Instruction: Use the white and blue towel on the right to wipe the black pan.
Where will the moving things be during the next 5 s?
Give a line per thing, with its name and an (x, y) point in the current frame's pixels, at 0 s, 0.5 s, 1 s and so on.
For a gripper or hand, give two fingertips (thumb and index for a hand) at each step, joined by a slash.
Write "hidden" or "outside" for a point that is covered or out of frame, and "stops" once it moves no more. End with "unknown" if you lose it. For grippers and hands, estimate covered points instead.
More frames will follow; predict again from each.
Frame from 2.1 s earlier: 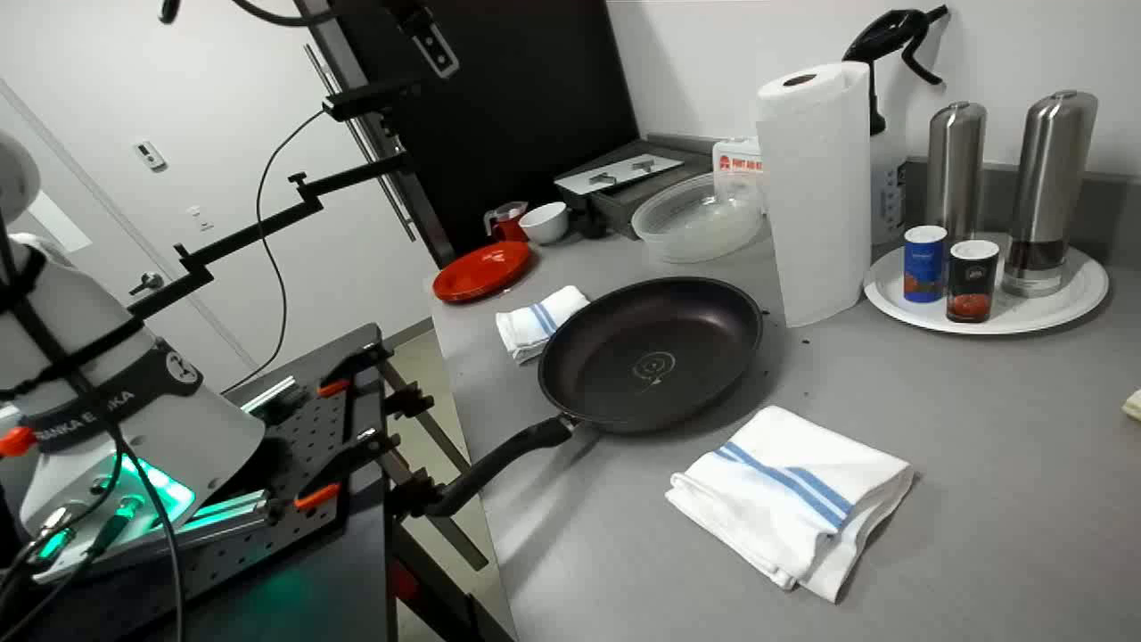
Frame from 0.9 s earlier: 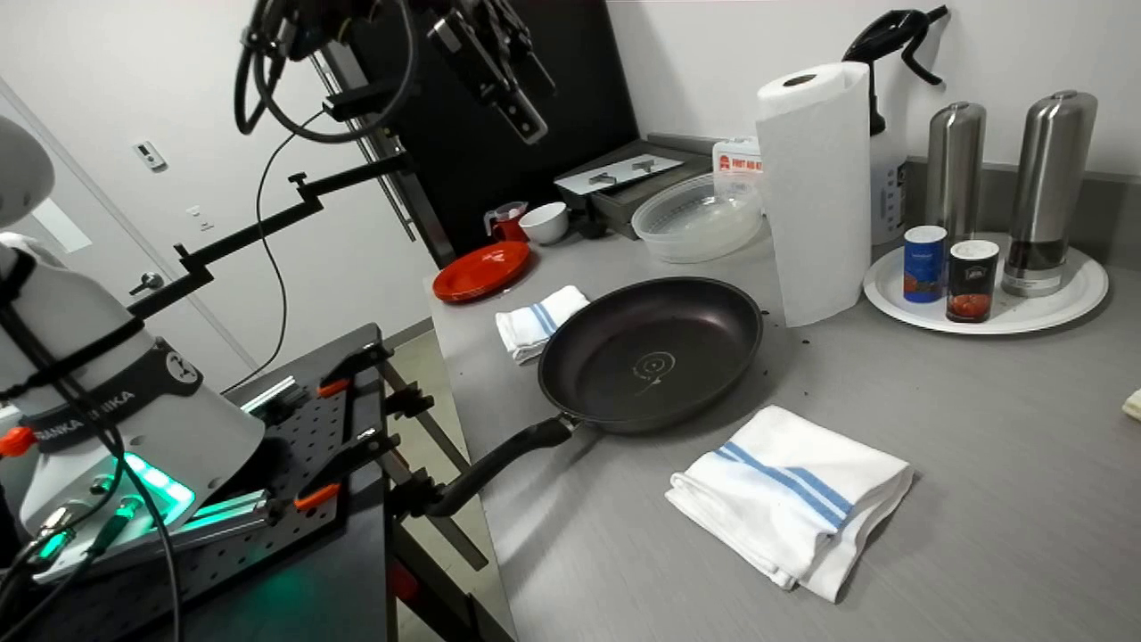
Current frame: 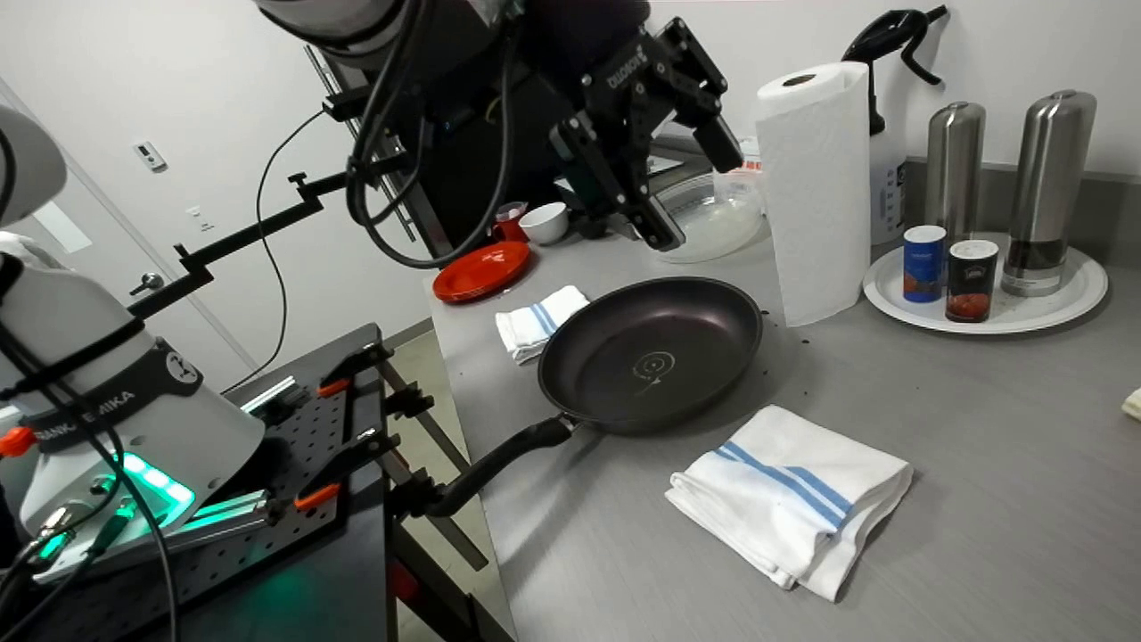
gripper: (681, 242)/(734, 169) (701, 279)/(741, 212) (707, 335)/(742, 264) (694, 388)/(728, 314) (675, 438)/(710, 365) (689, 473)/(722, 403) (730, 466)/(752, 400) (750, 470)/(768, 403) (754, 474)/(773, 407) (790, 384)/(800, 318) (776, 372)/(791, 304)

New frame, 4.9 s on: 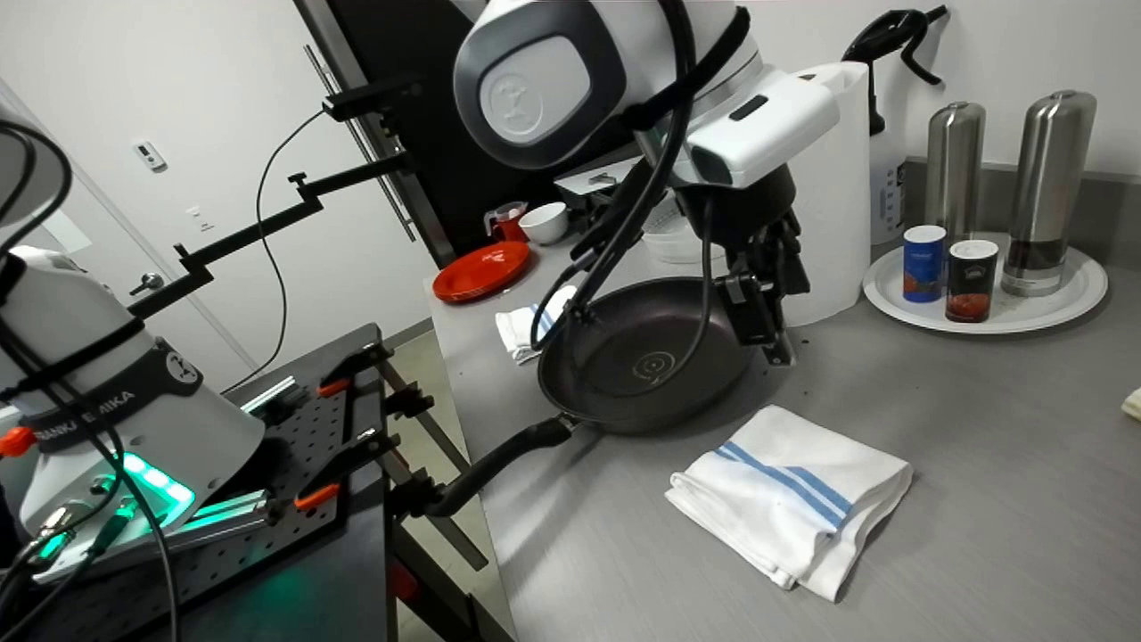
gripper: (788, 362)/(800, 295) (750, 397)/(771, 328) (742, 399)/(764, 330) (726, 423)/(751, 355) (719, 458)/(746, 390) (730, 491)/(759, 422) (740, 508)/(768, 439) (745, 521)/(772, 452) (757, 519)/(778, 462) (776, 498)/(782, 479) (777, 496)/(782, 481)

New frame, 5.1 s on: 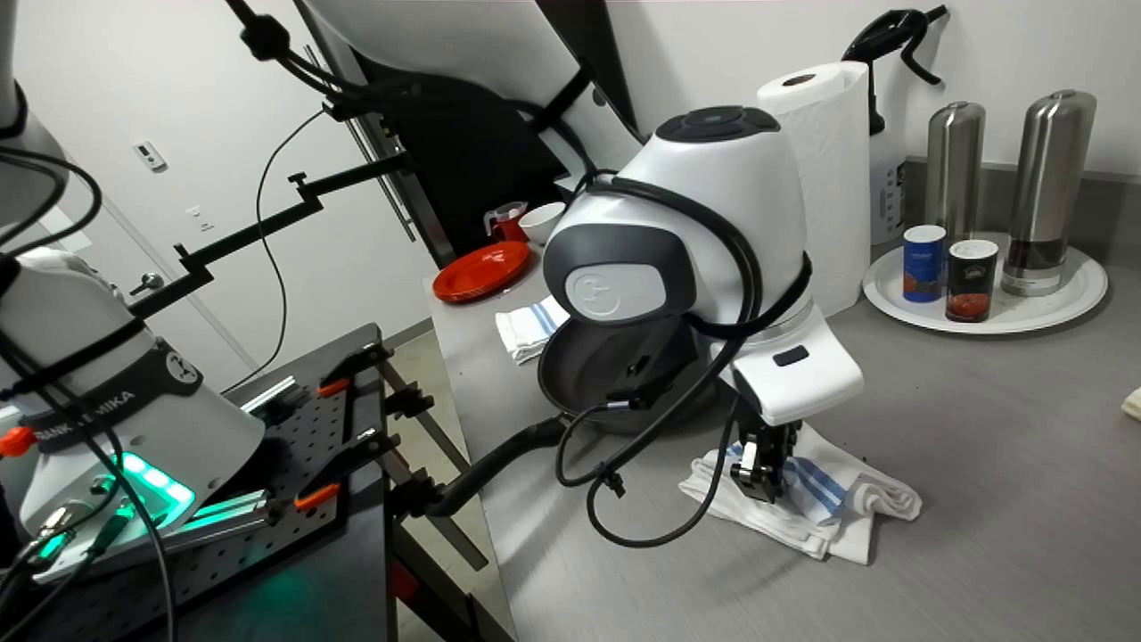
white and blue towel: (797, 490) (797, 490) (799, 487) (798, 482) (797, 477) (798, 474) (799, 473) (817, 452) (827, 394) (797, 335) (716, 344)
gripper: (777, 496)/(783, 481) (778, 496)/(783, 480) (778, 494)/(783, 479) (777, 486)/(782, 471) (777, 485)/(782, 469) (779, 478)/(784, 461) (780, 474)/(783, 464) (791, 458)/(794, 448) (820, 384)/(822, 374) (782, 319)/(784, 309) (703, 337)/(706, 328)

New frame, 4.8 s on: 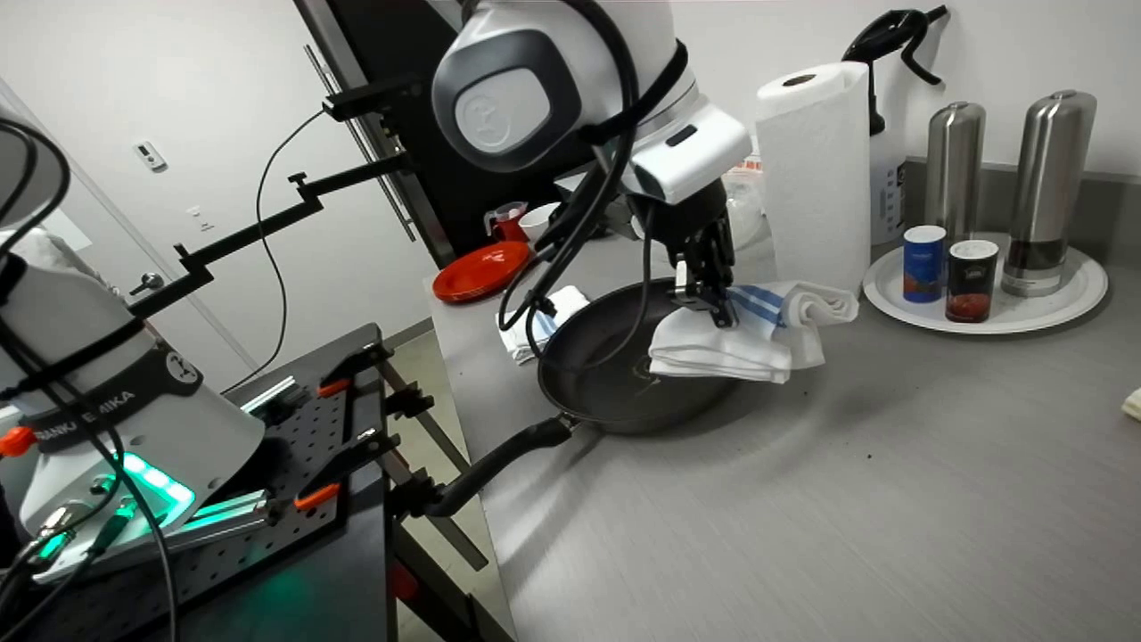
white and blue towel: (745, 332) (673, 362) (648, 369) (644, 378) (650, 383) (658, 386) (665, 388) (657, 387) (644, 384) (630, 381) (611, 366)
gripper: (732, 324)/(735, 315) (664, 354)/(667, 346) (632, 364)/(635, 356) (635, 380)/(637, 373) (644, 394)/(645, 388) (651, 401)/(652, 395) (660, 408)/(660, 401) (663, 413)/(663, 407) (650, 411)/(651, 404) (627, 387)/(628, 380) (612, 373)/(614, 367)

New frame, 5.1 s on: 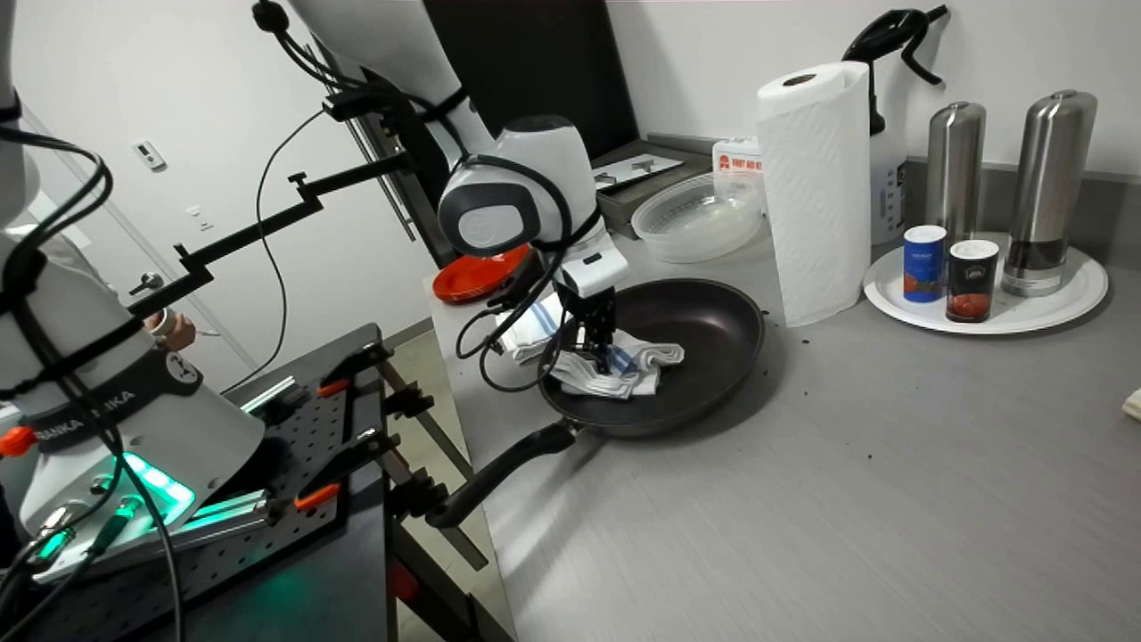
white and blue towel: (606, 362) (596, 352) (603, 336) (611, 319) (631, 301) (719, 275) (796, 275) (839, 352) (855, 445) (864, 495) (872, 506)
human hand: (162, 316)/(180, 323) (159, 314)/(177, 321) (121, 292)/(137, 299) (80, 270)/(95, 275) (45, 250)/(59, 255) outside outside outside outside outside outside
gripper: (608, 370)/(610, 364) (592, 363)/(595, 357) (591, 355)/(594, 349) (608, 333)/(610, 327) (621, 297)/(623, 291) (693, 253)/(693, 247) (776, 262)/(777, 255) (815, 351)/(817, 341) (829, 439)/(834, 428) (835, 482)/(840, 470) (837, 495)/(849, 467)

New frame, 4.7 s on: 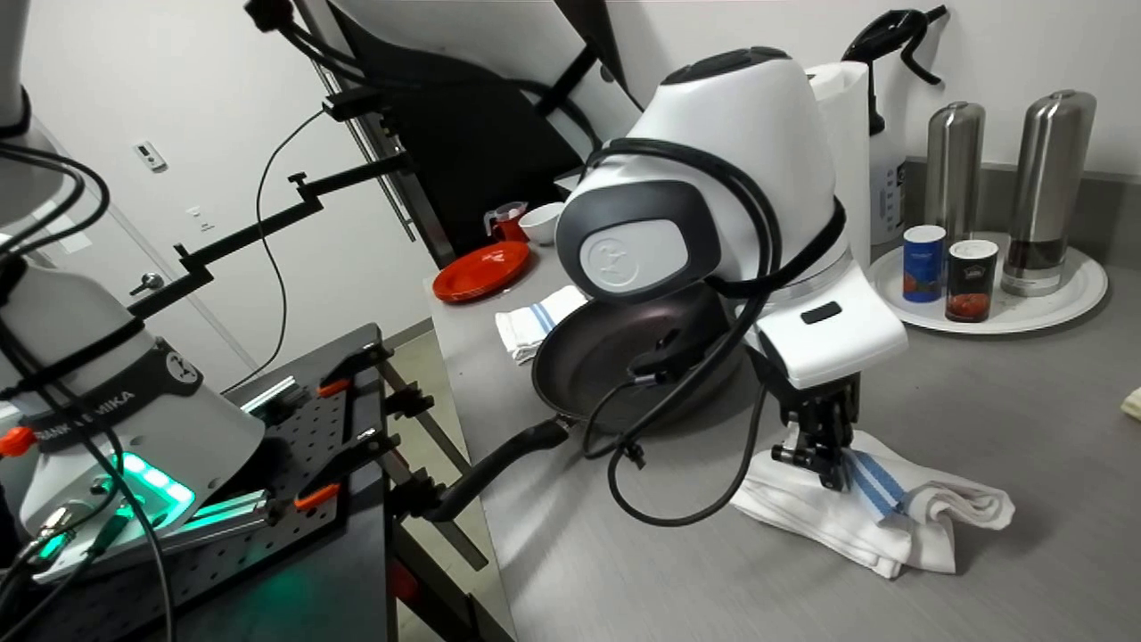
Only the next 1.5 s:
gripper: (838, 487)/(843, 476) (832, 500)/(851, 455) (818, 449)/(828, 377) (784, 362)/(774, 294)

